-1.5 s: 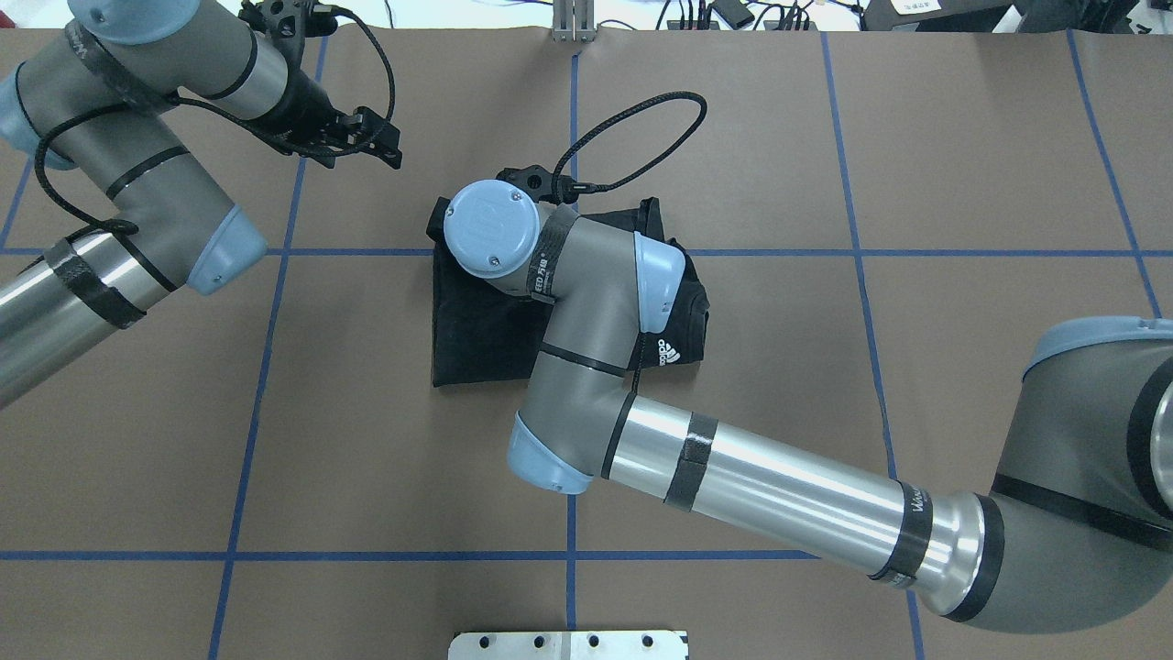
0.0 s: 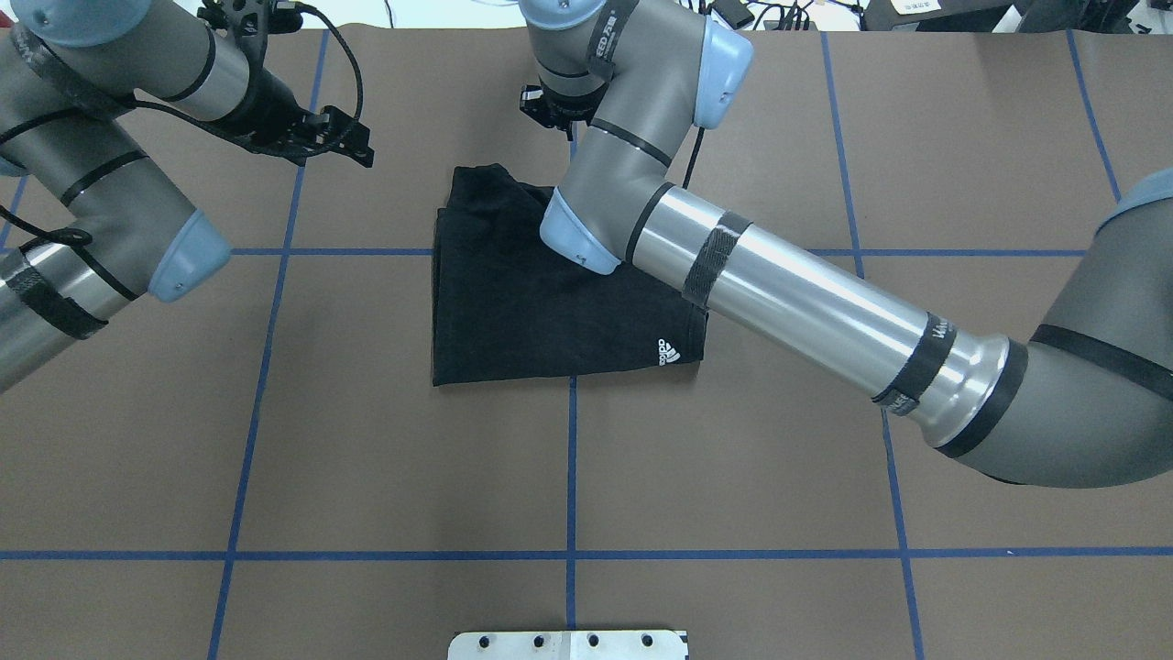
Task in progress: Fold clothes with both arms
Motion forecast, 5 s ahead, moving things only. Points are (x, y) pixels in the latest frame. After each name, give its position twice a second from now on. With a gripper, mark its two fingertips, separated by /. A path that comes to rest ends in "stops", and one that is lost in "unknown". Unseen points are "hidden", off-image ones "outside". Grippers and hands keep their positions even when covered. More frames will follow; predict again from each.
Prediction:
robot's left gripper: (307, 160)/(368, 162) (180, 147)/(240, 166) outside/(27, 162) outside outside outside stops
robot's right gripper: (579, 137)/(593, 138) (732, 168)/(794, 164) (945, 200)/(1013, 189) (1127, 222)/outside outside outside stops

